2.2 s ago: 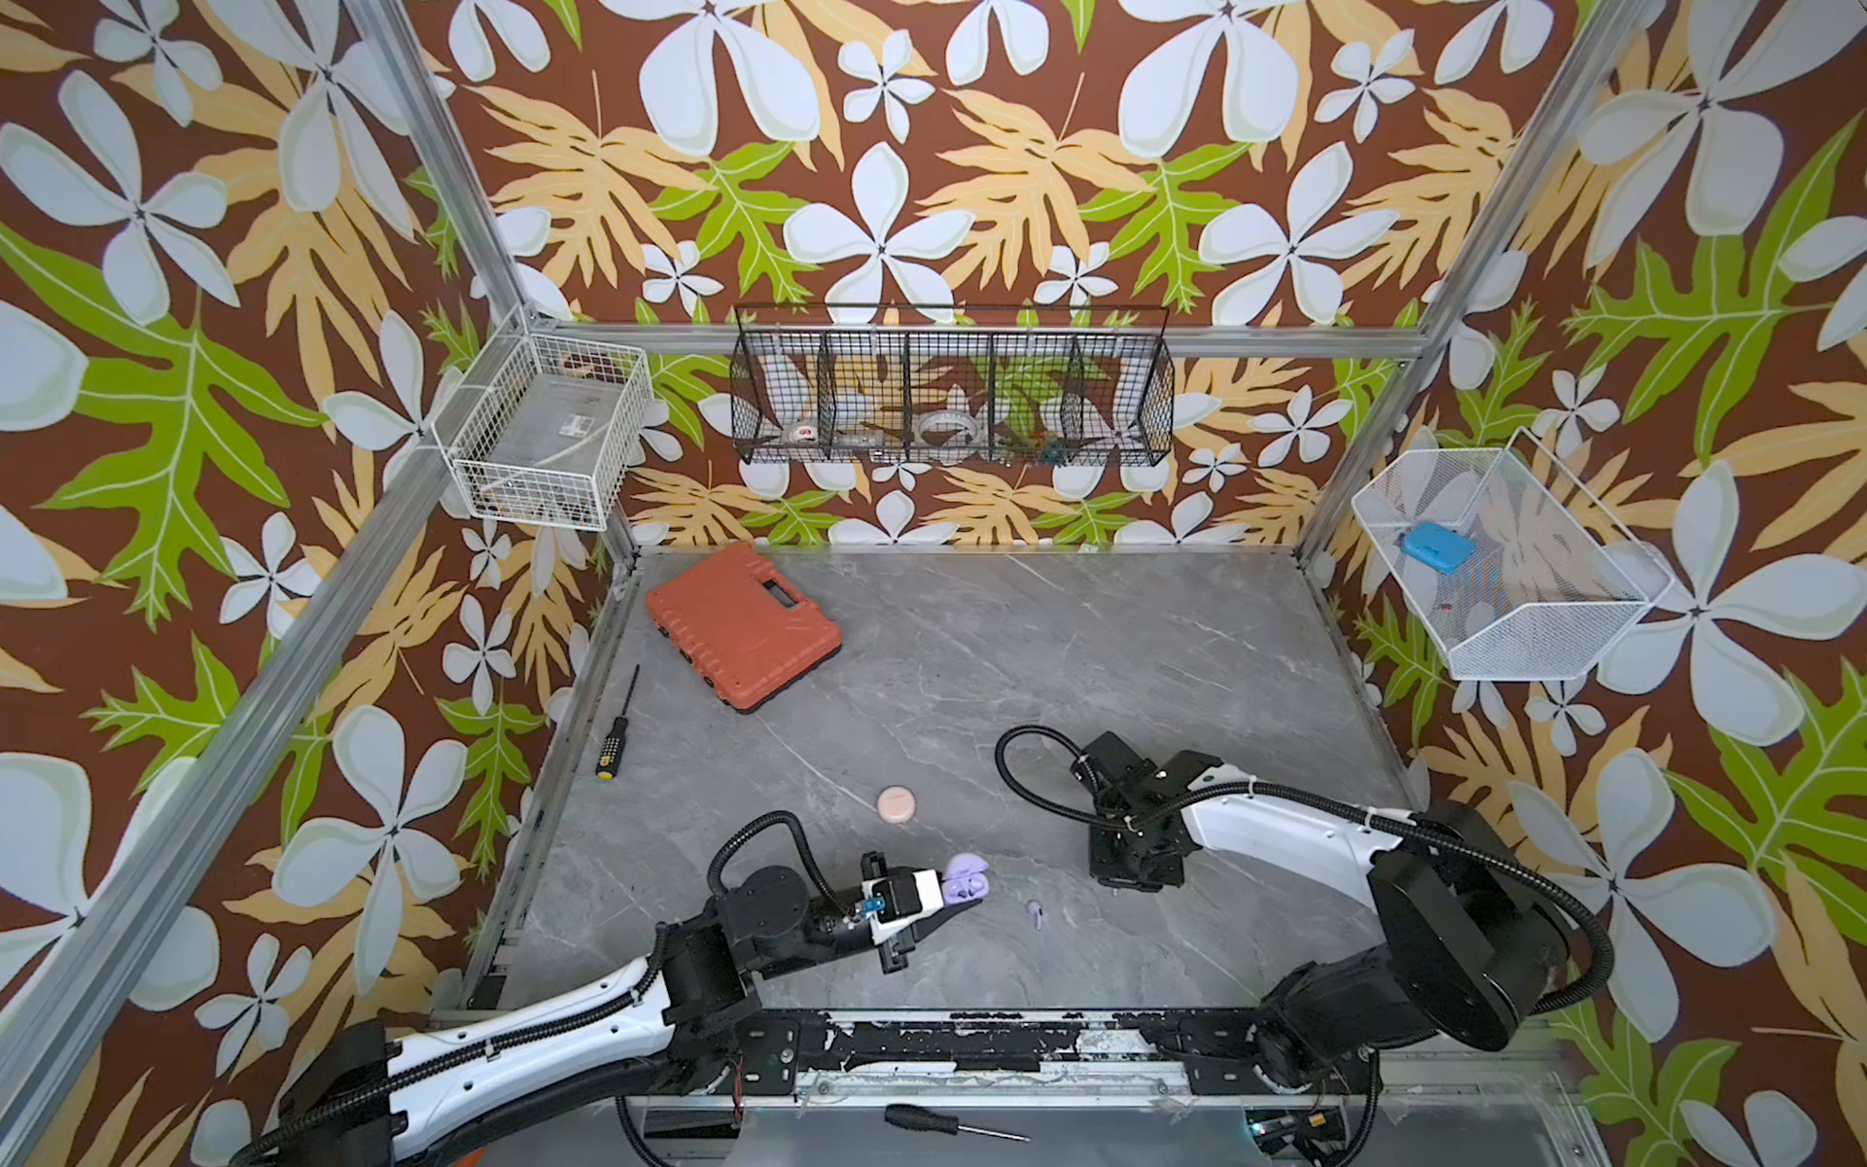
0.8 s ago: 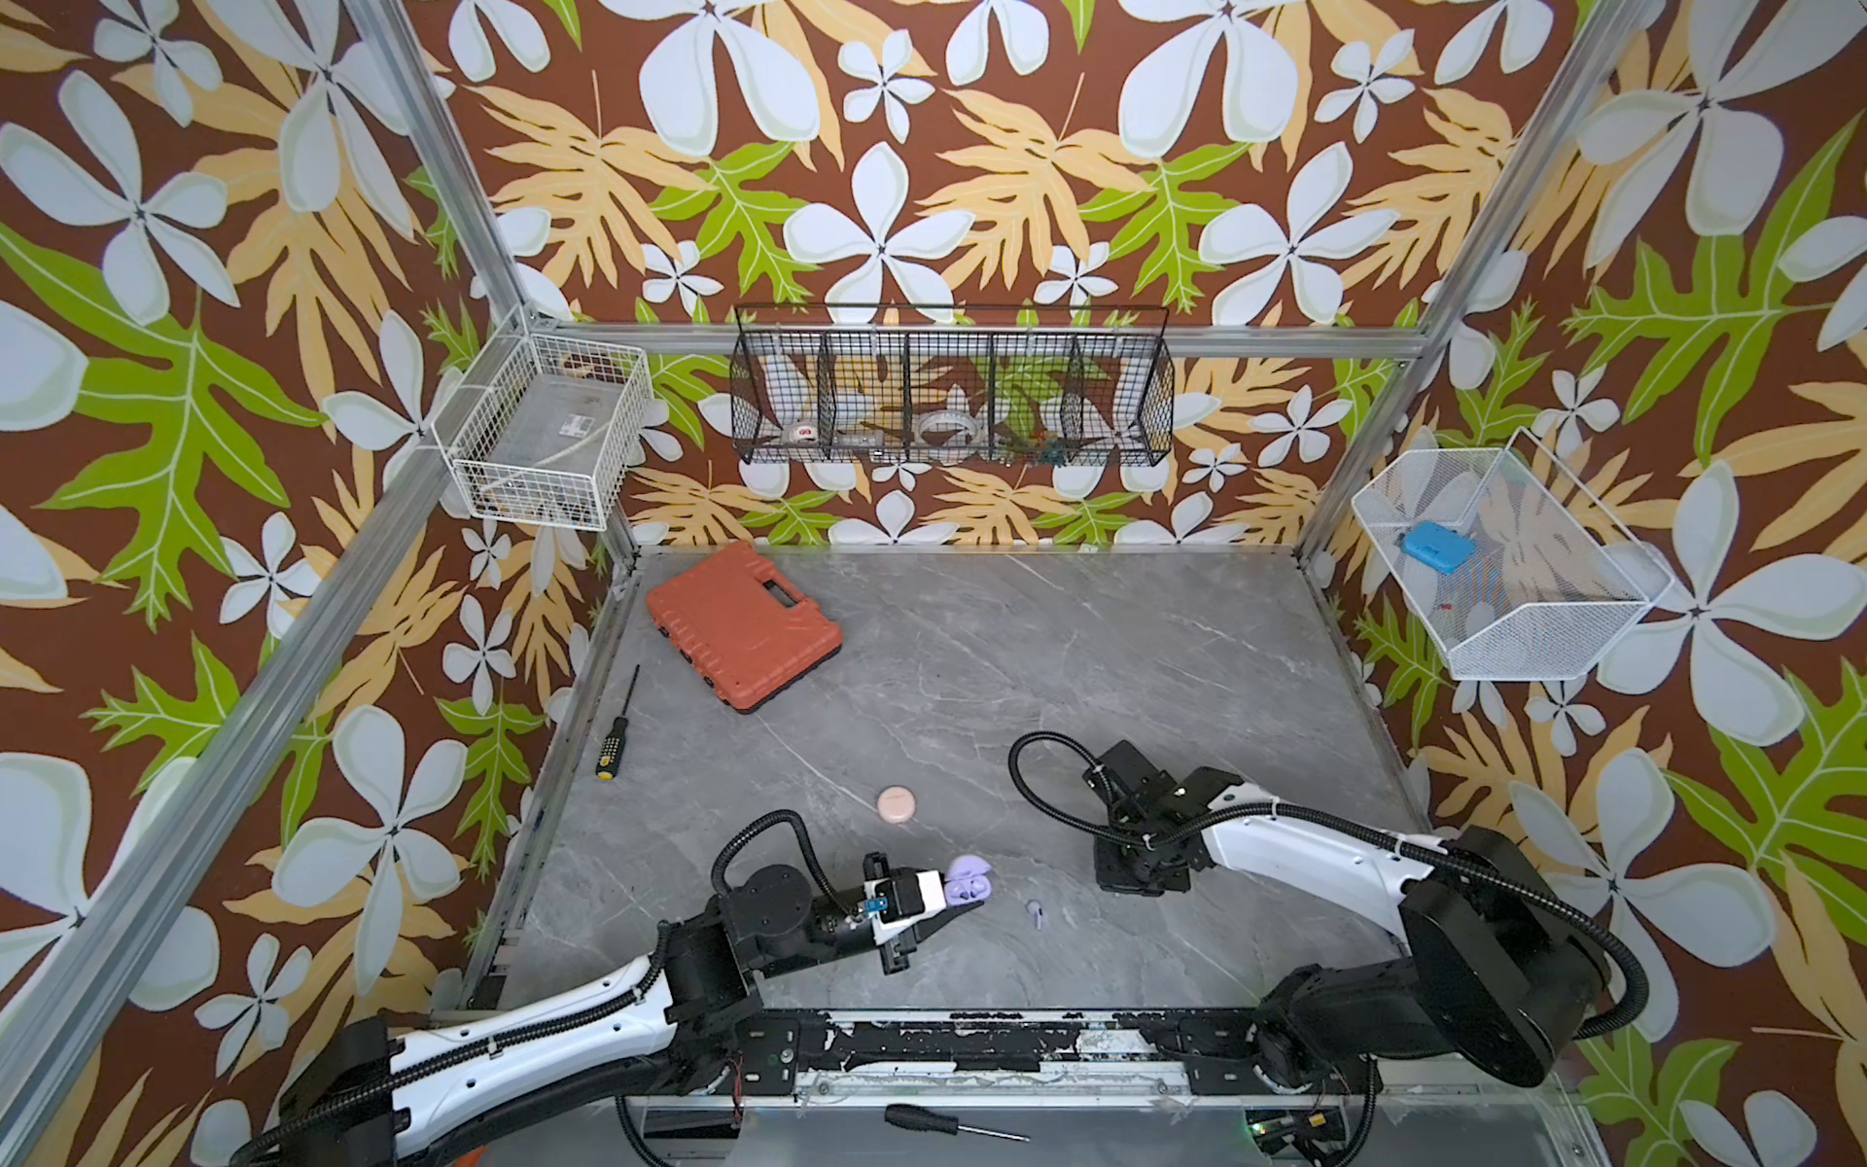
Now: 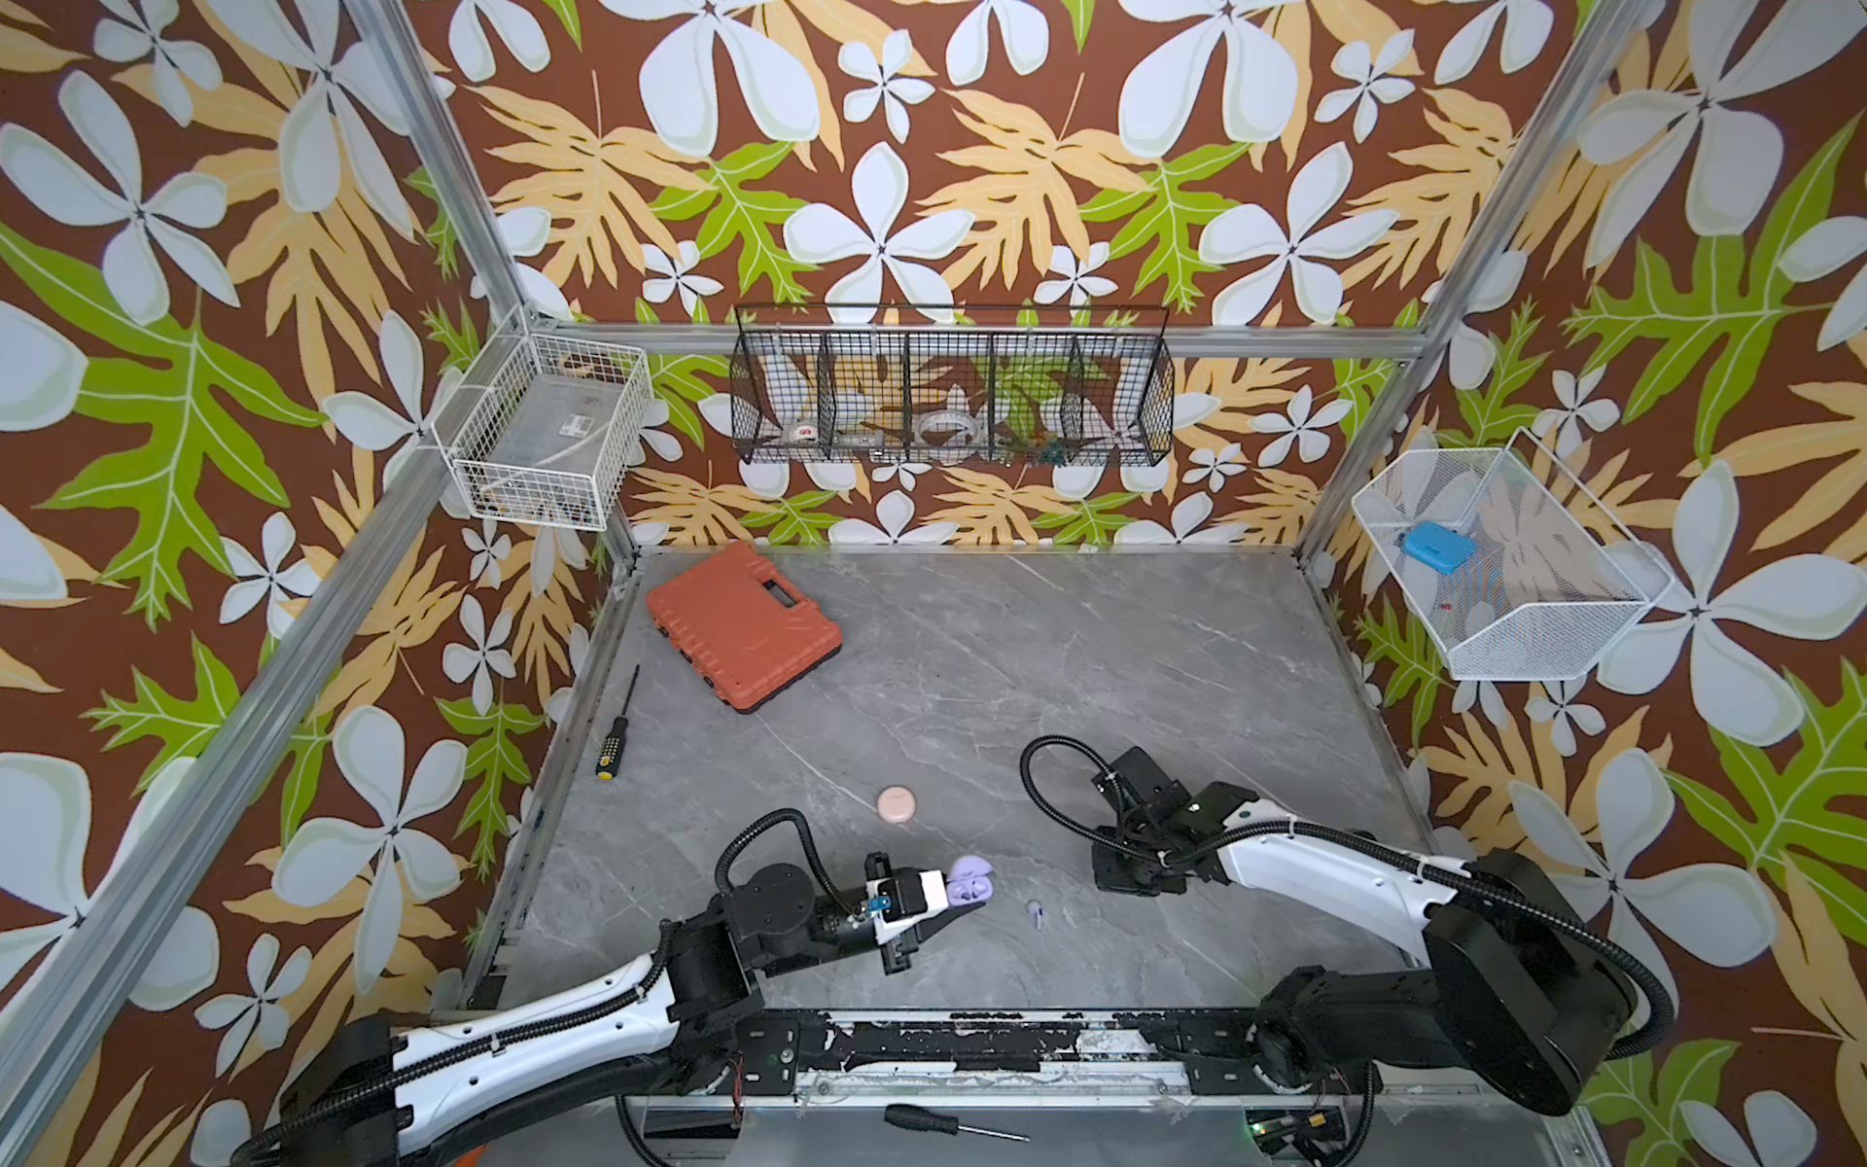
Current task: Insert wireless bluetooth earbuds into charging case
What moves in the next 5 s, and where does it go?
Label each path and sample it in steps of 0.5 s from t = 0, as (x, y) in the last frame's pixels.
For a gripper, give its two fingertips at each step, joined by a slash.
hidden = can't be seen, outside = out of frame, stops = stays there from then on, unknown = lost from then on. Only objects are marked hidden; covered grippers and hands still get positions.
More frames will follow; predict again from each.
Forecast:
purple charging case: (969, 878) (970, 878) (971, 878) (973, 878) (979, 872) (989, 861) (1008, 844) (1028, 831) stops
robot's left gripper: (976, 879)/(982, 900) (977, 881)/(982, 902) (977, 881)/(983, 902) (978, 882)/(983, 903) (982, 879)/(987, 899) (994, 866)/(1000, 884) (1015, 851)/(1023, 868) (1038, 837)/(1046, 854) stops
robot's right gripper: (1102, 877)/(1112, 878) (1099, 879)/(1108, 881) (1095, 874)/(1105, 876) (1090, 861)/(1099, 862) (1085, 839)/(1094, 840) (1081, 808)/(1091, 809) (1082, 788)/(1090, 789) (1081, 782)/(1088, 783) (1067, 788)/(1074, 788) (1058, 795)/(1064, 794) (1049, 805)/(1055, 804)

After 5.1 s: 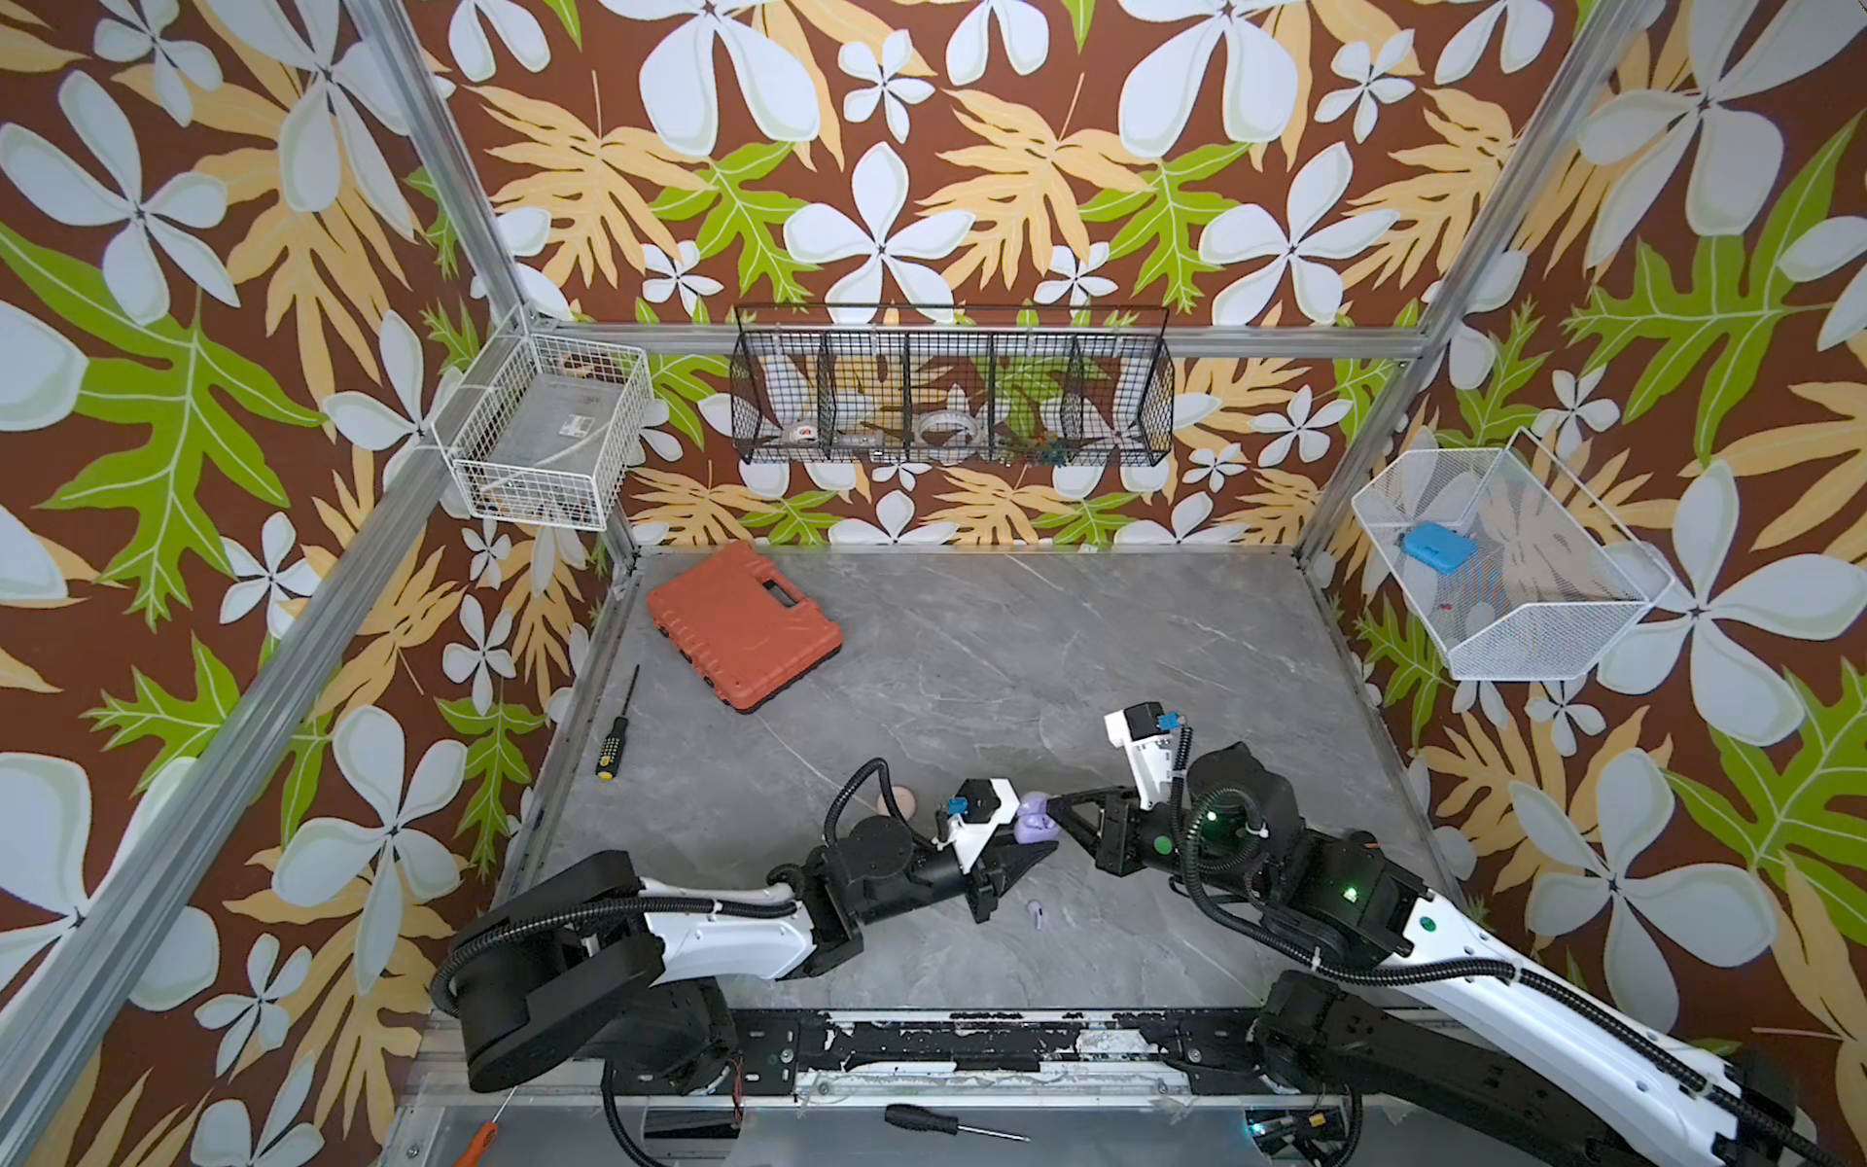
purple charging case: (1036, 820) (1036, 820) (1033, 820) (1033, 820) (1033, 820) (1029, 817) (1004, 810) (955, 826) (926, 835) stops
small purple earbud: (1047, 811) (1041, 811) (1039, 814) (1037, 814) (1037, 814) (1035, 814) (1010, 810) (960, 826) (931, 835) stops
robot's left gripper: (1046, 826)/(1054, 842) (1046, 828)/(1054, 843) (1045, 827)/(1053, 843) (1044, 827)/(1052, 843) (1044, 827)/(1052, 843) (1044, 825)/(1052, 842) (1020, 804)/(1029, 823) (946, 831)/(955, 850) stops
robot's right gripper: (1048, 807)/(1054, 805) (1043, 806)/(1049, 805) (1041, 810)/(1047, 809) (1036, 813)/(1046, 810) (1036, 811)/(1052, 807) (1047, 795)/(1077, 788) (1074, 780)/(1140, 769) (1066, 829)/(1135, 823) (1050, 891)/(1115, 889) (1045, 900)/(1098, 898) (1034, 905)/(1074, 898)

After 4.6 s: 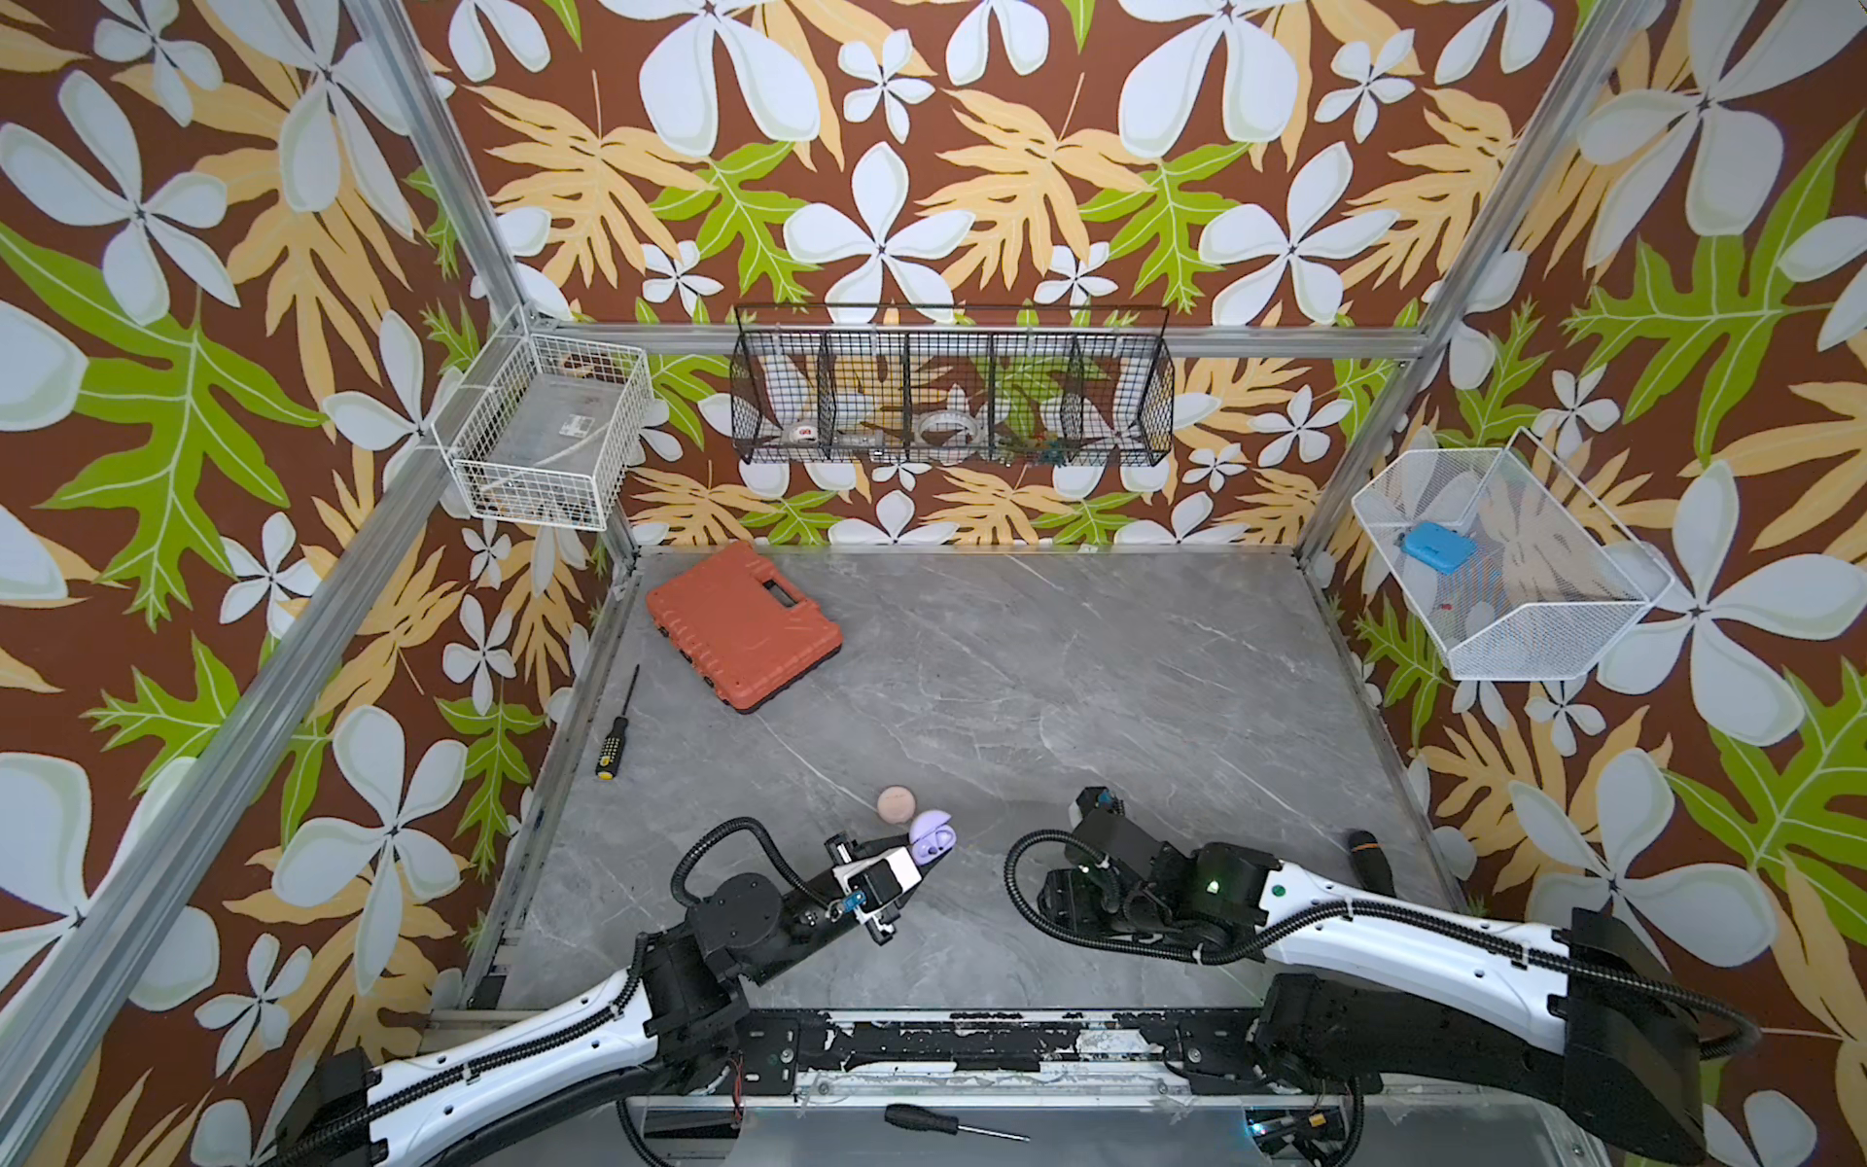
robot's right gripper: (1040, 903)/(1094, 899) (1032, 905)/(1070, 898) (1025, 911)/(1055, 903) stops

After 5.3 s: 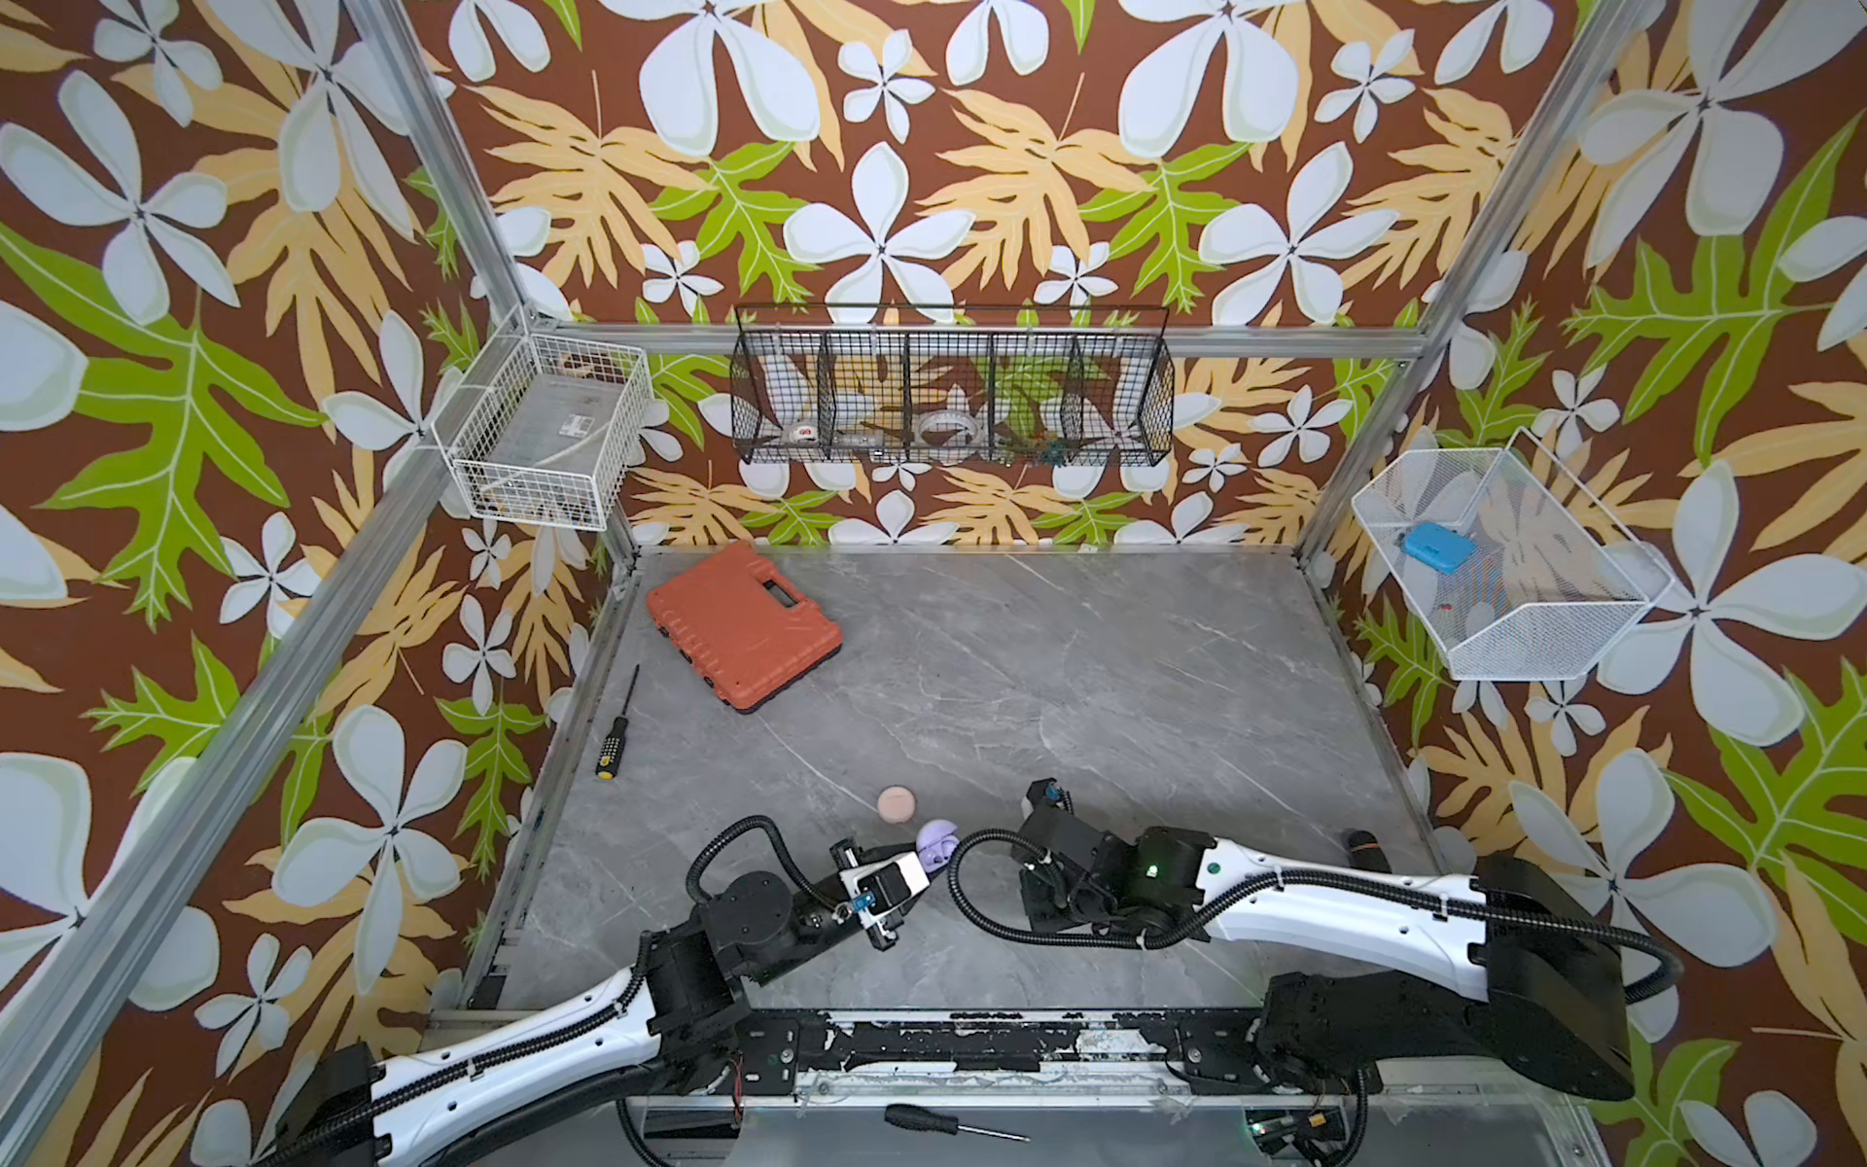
purple charging case: (936, 846) (944, 845) (956, 844) (969, 846) stops
small purple earbud: (942, 846) (950, 845) (962, 844) (974, 846) (980, 849) (977, 852) hidden hidden hidden hidden hidden
small purple earbud: hidden hidden hidden (1018, 829) (992, 831) (969, 837) stops
robot's left gripper: (942, 838)/(951, 856) (947, 838)/(956, 856) (961, 843)/(970, 861) (976, 850)/(984, 866) stops
robot's right gripper: (1030, 893)/(1040, 890) (1029, 869)/(1039, 866) (1026, 844)/(1037, 840) (1018, 822)/(1028, 817) (993, 824)/(1003, 817) (972, 832)/(982, 825) (964, 837)/(974, 829) stops

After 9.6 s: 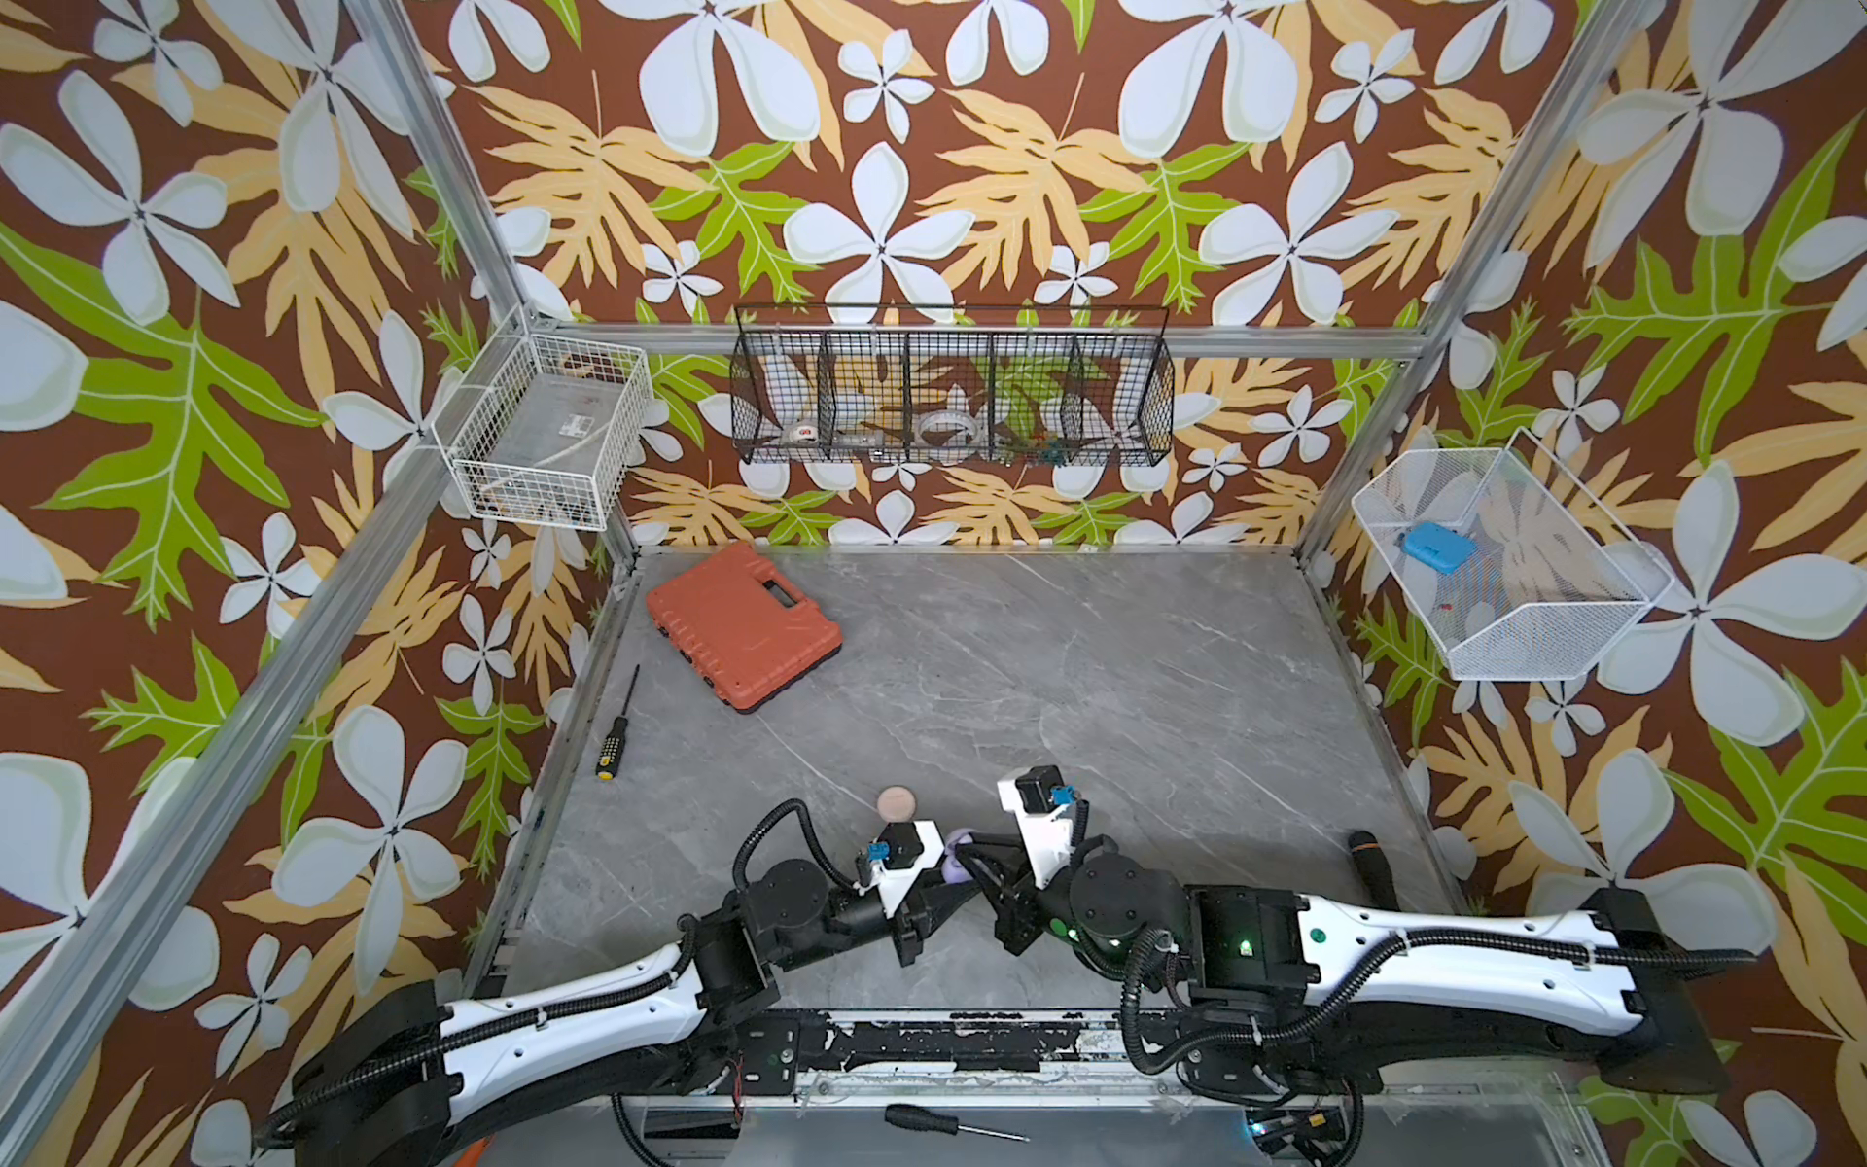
robot's right gripper: (956, 852)/(963, 847) (953, 857)/(960, 851) (952, 859)/(959, 853) (957, 859)/(964, 853) (960, 861)/(967, 855) (958, 865)/(965, 859) (958, 868)/(964, 862) (956, 870)/(965, 861) (955, 873)/(970, 859) (961, 873)/(980, 854) (973, 878)/(1008, 837)

